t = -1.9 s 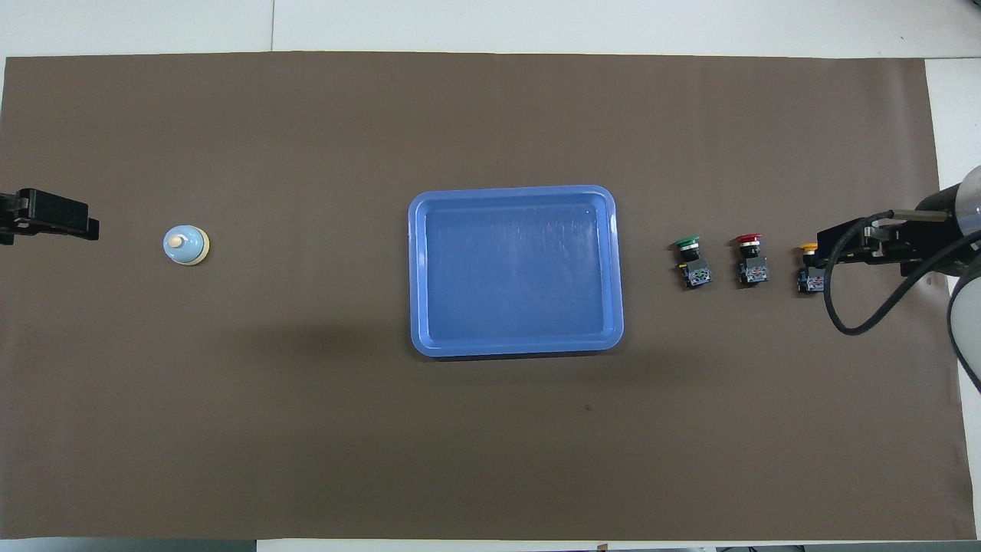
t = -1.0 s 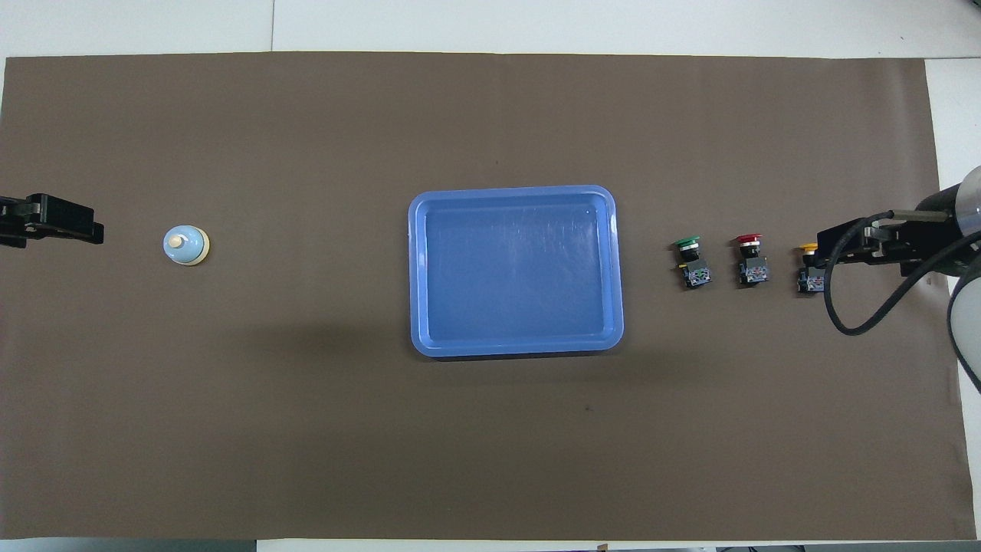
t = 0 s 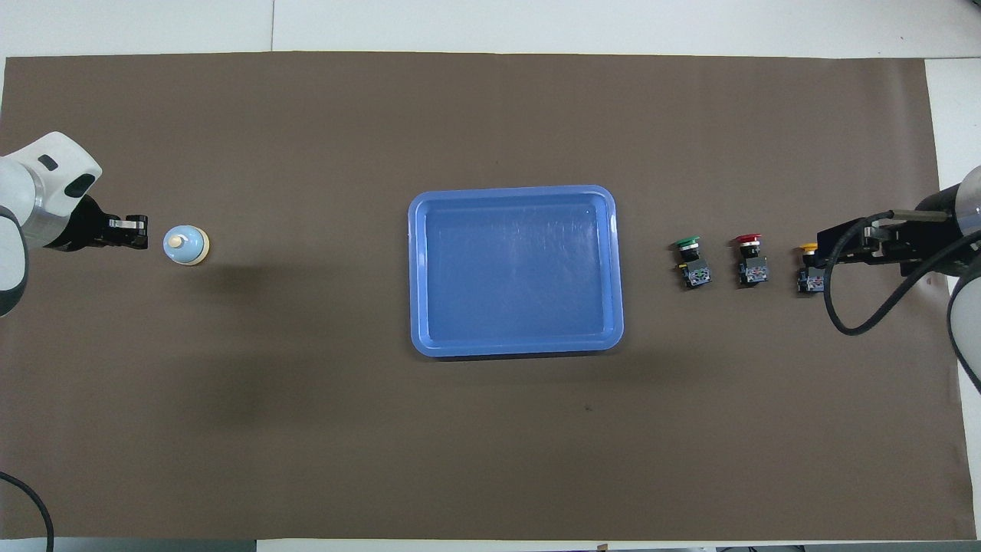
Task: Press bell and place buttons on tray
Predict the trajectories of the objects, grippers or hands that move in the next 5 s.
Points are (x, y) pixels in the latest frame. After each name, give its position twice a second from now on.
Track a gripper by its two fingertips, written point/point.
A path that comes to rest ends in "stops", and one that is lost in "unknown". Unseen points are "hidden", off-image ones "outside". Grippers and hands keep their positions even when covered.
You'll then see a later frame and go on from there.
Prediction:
robot's left gripper: (137, 239)/(137, 239) (156, 229)/(155, 230) (171, 232)/(171, 232) (136, 225)/(126, 226) (125, 250)/(57, 256) (92, 285)/(14, 293) (99, 290)/(22, 298) (97, 284)/(19, 291) stops
robot's right gripper: (902, 266)/(821, 259) (902, 266)/(821, 259) (902, 266)/(821, 259) (902, 266)/(821, 259) (902, 266)/(821, 259) (902, 266)/(821, 259) (902, 266)/(821, 259) (902, 266)/(821, 259) (902, 266)/(821, 259) (903, 266)/(821, 259) (884, 253)/(812, 244)

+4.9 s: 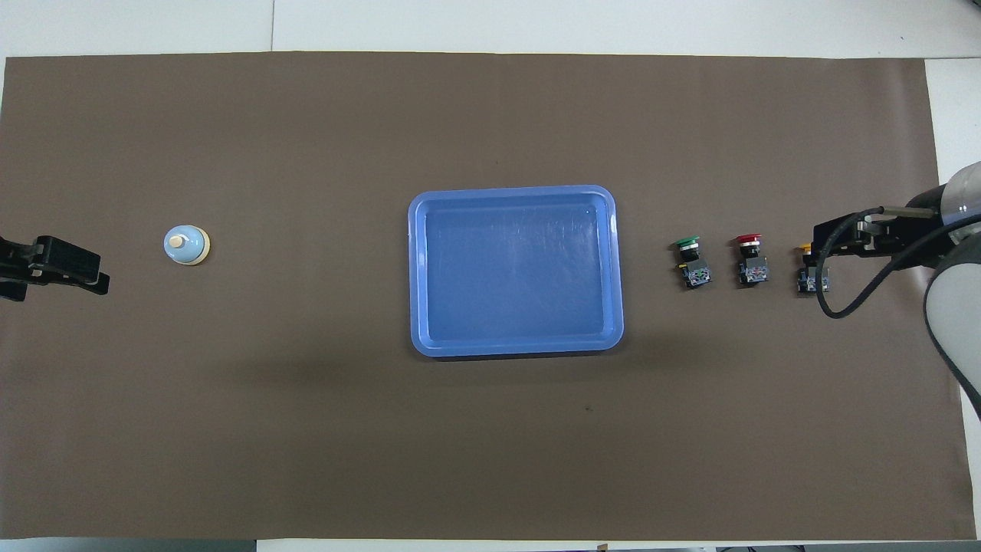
yellow push button: (811, 268) (815, 268) (816, 268) (816, 268) (814, 265) (759, 228) hidden hidden hidden (564, 268) (564, 268)
robot's left gripper: (95, 284)/(17, 291) (111, 282)/(32, 286) (130, 271)/(51, 272) stops
robot's right gripper: (893, 260)/(817, 251) (866, 241)/(805, 235) (846, 267)/(790, 261) (849, 273)/(795, 270) (821, 276)/(797, 275) (782, 233)/(757, 233) (619, 260)/(594, 257) (578, 274)/(555, 271) (622, 261)/(566, 258) (769, 231)/(712, 237) (780, 253)/(728, 263)

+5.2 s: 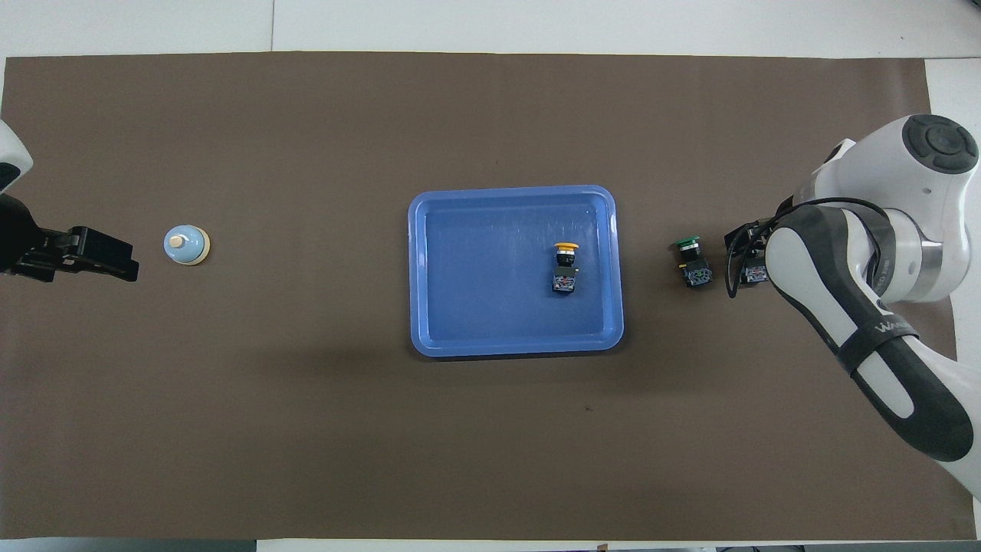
red push button: (753, 259) (751, 256) hidden hidden hidden hidden (520, 262) stops
robot's right gripper: (782, 256)/(733, 264) (763, 258)/(741, 262) (673, 227)/(647, 229) (538, 263)/(513, 260) (531, 265)/(508, 261) (572, 254)/(516, 245) (701, 219)/(644, 225) (717, 246)/(667, 263) (709, 263)/(675, 275) (691, 250)/(668, 253) (561, 262)/(535, 259)

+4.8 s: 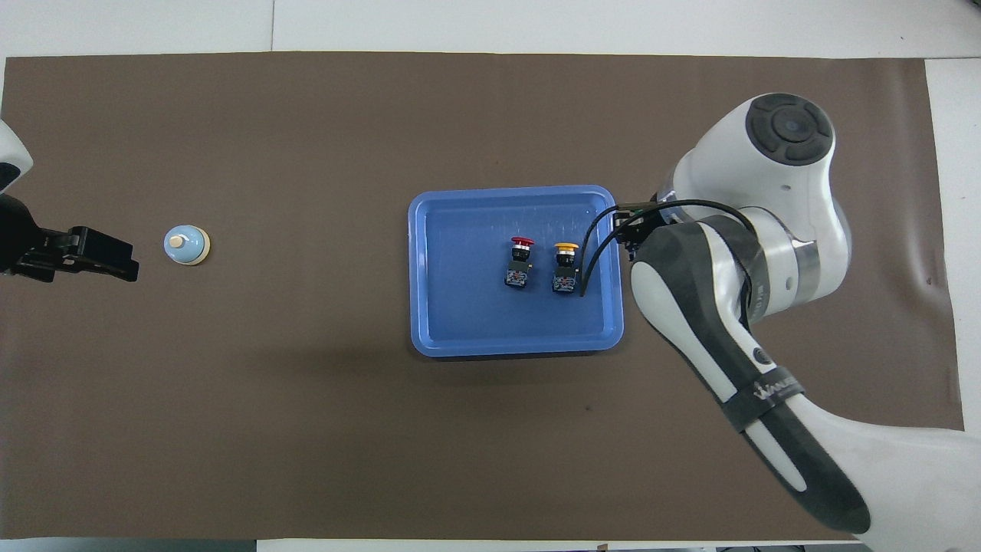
robot's left gripper: (125, 270)/(46, 272) (125, 270)/(46, 272) (125, 270)/(46, 272) (125, 270)/(46, 272) (125, 270)/(46, 272) (125, 270)/(46, 272) (125, 270)/(46, 272) (125, 270)/(46, 272) (125, 270)/(46, 272) (128, 261)/(48, 263) (94, 246)/(74, 248)
robot's right gripper: (615, 250)/(589, 249) (512, 277)/(488, 274) (498, 277)/(474, 273) (498, 279)/(474, 275) (500, 282)/(476, 278) (529, 277)/(473, 268) (628, 229)/(563, 226) (808, 212)/(730, 216) (909, 232)/(827, 231) (896, 235)/(816, 235) (906, 231)/(824, 232)

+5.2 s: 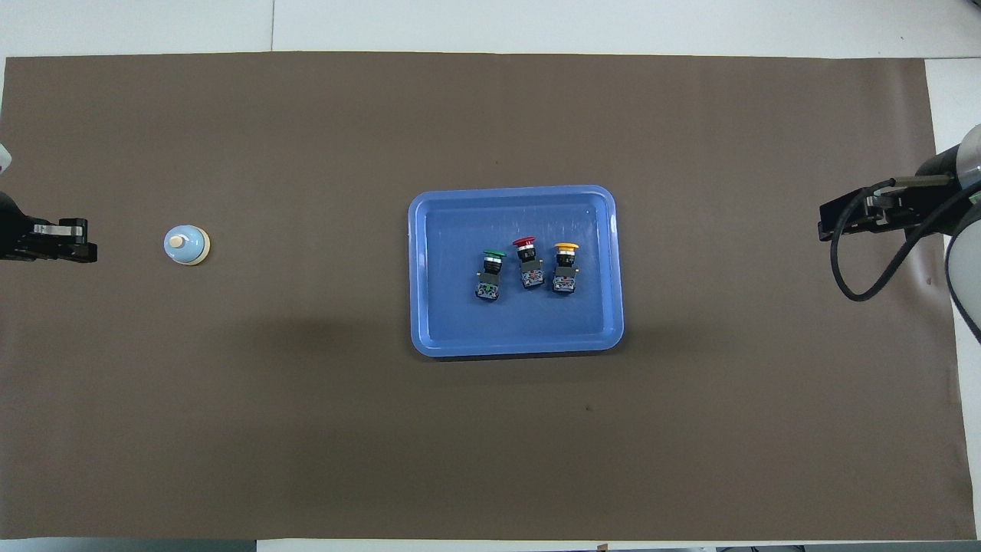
robot's left gripper: (91, 257)/(90, 257) (143, 239)/(143, 239) (171, 236)/(171, 236) (149, 230)/(149, 230) (123, 253)/(72, 257) (114, 269)/(41, 274) (132, 274)/(59, 276) (121, 282)/(46, 285) (111, 275)/(35, 278) (107, 267)/(31, 270) (107, 255)/(30, 257)

